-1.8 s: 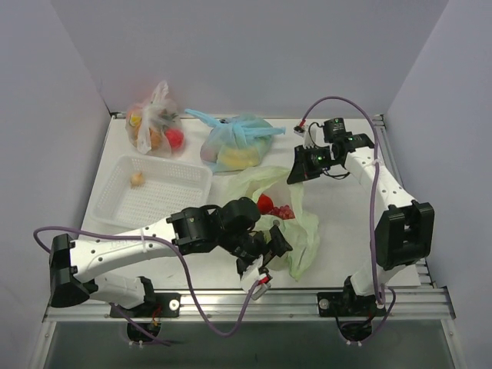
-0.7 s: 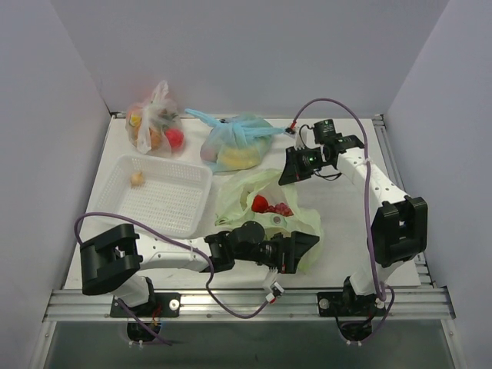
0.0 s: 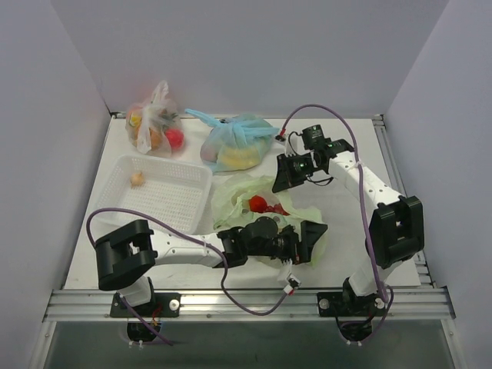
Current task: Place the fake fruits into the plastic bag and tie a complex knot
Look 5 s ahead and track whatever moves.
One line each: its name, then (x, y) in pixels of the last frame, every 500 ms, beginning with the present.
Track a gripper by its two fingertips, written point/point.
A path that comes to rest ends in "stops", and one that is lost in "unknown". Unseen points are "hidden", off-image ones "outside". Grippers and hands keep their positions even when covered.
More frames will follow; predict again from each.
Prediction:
light green avocado-print plastic bag: (268, 218) (274, 218) (275, 211) (284, 206) (283, 207) (284, 204) (284, 204) (284, 207) (286, 208) (290, 204) (297, 204)
robot's left gripper: (327, 228)/(312, 235) (321, 222)/(321, 222) (324, 190)/(324, 190) (315, 159)/(315, 159) (325, 165)/(325, 165) (308, 152)/(319, 157) (265, 162)/(277, 170) (269, 191)/(284, 198) (266, 203)/(283, 208) (275, 186)/(275, 186) (230, 128)/(230, 128)
robot's right gripper: (273, 191)/(274, 190) (266, 188)/(279, 182) (330, 143)/(348, 142) (330, 182)/(346, 178) (308, 190)/(325, 175) (309, 183)/(311, 182) (309, 188)/(310, 186) (309, 191)/(311, 189) (310, 191)/(311, 189) (317, 190)/(319, 189) (333, 188)/(334, 187)

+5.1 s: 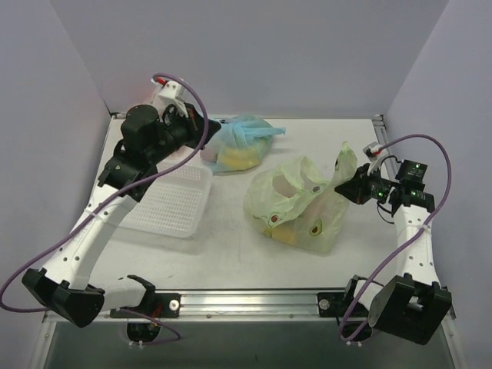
light green avocado-print plastic bag: (298, 204) (304, 207) (301, 211) (301, 211) (297, 208) (290, 196) (287, 202) (288, 207) stops
robot's left gripper: (220, 124)/(220, 124) (273, 175)/(283, 201) (295, 197)/(296, 222) (297, 203)/(297, 212) (281, 169)/(281, 169) (230, 138)/(230, 138) (213, 116)/(231, 139) (285, 157)/(282, 191) (291, 184)/(289, 199) (293, 194)/(293, 194) (295, 195)/(295, 195)
robot's right gripper: (336, 188)/(338, 187) (333, 190)/(334, 189) (330, 192)/(332, 191) (330, 193)/(331, 191) (333, 192)/(334, 191) (340, 189)/(342, 189) (330, 188)/(331, 187) (329, 189)/(330, 188) (328, 190)/(330, 189) (321, 183)/(330, 182) (315, 183)/(319, 182)

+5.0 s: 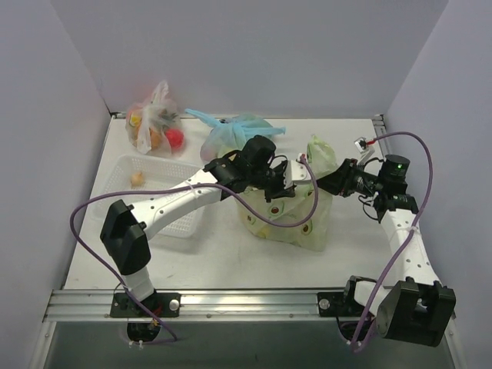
light green avocado-print plastic bag: (289, 207) (288, 211) (287, 211) (284, 212) (283, 213) (283, 214) (284, 214) (279, 216) (277, 214) (274, 214) (273, 216)
robot's left gripper: (295, 195)/(295, 195) (296, 207)/(296, 207) (295, 204)/(295, 204) (297, 209)/(297, 209) (284, 175)/(285, 202) (218, 177)/(227, 201) (262, 199)/(262, 207) (284, 190)/(281, 213) (275, 197)/(275, 197) (265, 191)/(265, 191) (276, 192)/(276, 192)
robot's right gripper: (315, 181)/(319, 181) (312, 179)/(313, 180) (302, 180)/(313, 185) (300, 188)/(302, 189) (300, 190)/(302, 190) (297, 193)/(299, 193) (288, 200)/(289, 199) (280, 202)/(281, 202) (283, 195)/(284, 195) (285, 201)/(286, 200) (279, 209)/(286, 198)

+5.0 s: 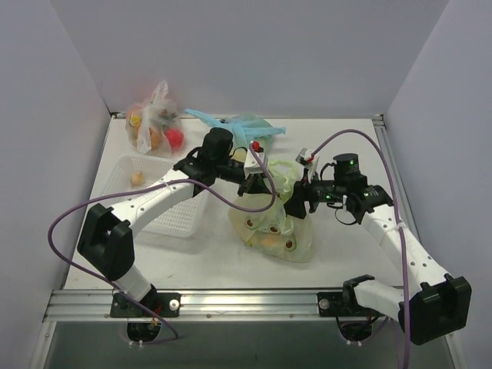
light green avocado-print plastic bag: (273, 216) (273, 218) (274, 218) (275, 220) (274, 221) (274, 218) (277, 212) (277, 219) (278, 222) (282, 219) (283, 220)
robot's left gripper: (276, 192)/(276, 192) (280, 199)/(280, 199) (270, 190)/(267, 204) (245, 154)/(245, 176) (259, 168)/(257, 184) (252, 172)/(252, 172) (254, 180)/(254, 180) (289, 206)/(289, 206) (285, 201)/(285, 201) (288, 192)/(288, 192) (287, 198)/(287, 198)
robot's right gripper: (279, 209)/(286, 198) (276, 209)/(284, 193) (280, 200)/(281, 198) (280, 206)/(281, 203) (279, 208)/(279, 205) (282, 198)/(282, 196) (286, 186)/(288, 186) (286, 191)/(288, 192) (289, 194)/(291, 195) (289, 199)/(302, 202) (318, 195)/(327, 196)

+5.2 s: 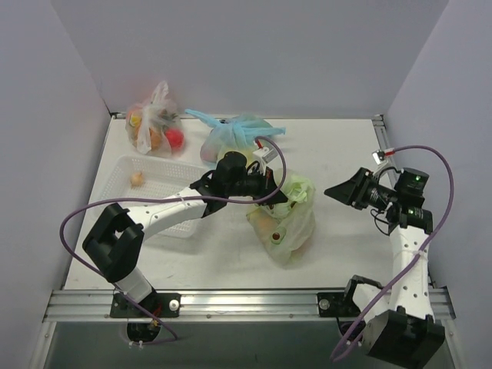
robot's left gripper: (287, 199)/(287, 199) (288, 201)/(288, 201) (291, 203)/(291, 203) (295, 201)/(295, 201) (296, 198)/(296, 198) (294, 200)/(294, 200) (297, 206)/(297, 206) (299, 197)/(299, 197) (298, 198)/(298, 198) stops
robot's right gripper: (326, 191)/(330, 192) (301, 200)/(305, 201) (285, 209)/(290, 209) (274, 211)/(280, 211) (294, 197)/(302, 195) (305, 194)/(309, 195) (290, 210)/(293, 210) (288, 208)/(298, 205) (317, 199)/(321, 198) (310, 188)/(312, 188) (293, 203)/(298, 202)

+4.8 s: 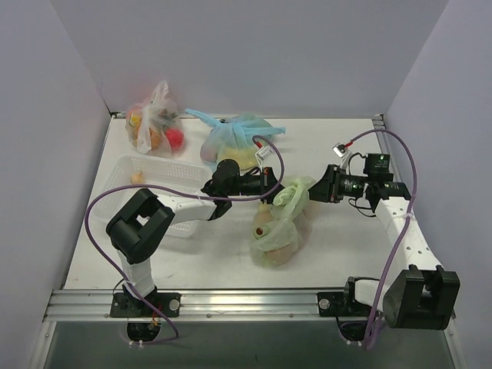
light green avocado-print plastic bag: (283, 222) (280, 225) (277, 228) (276, 229) (275, 230) (274, 231) (272, 231) (276, 230) stops
robot's left gripper: (297, 199)/(297, 199) (297, 201)/(297, 201) (299, 201)/(299, 201) (296, 202)/(296, 202) (292, 210)/(292, 210) (298, 204)/(298, 204) stops
robot's right gripper: (302, 195)/(305, 195) (289, 204)/(295, 203) (276, 202)/(282, 203) (276, 197)/(281, 197) (275, 200)/(280, 200) (272, 199)/(279, 200) (268, 196)/(274, 198) (284, 202)/(294, 200) (289, 206)/(299, 205) (275, 195)/(285, 195) (283, 207)/(295, 204)

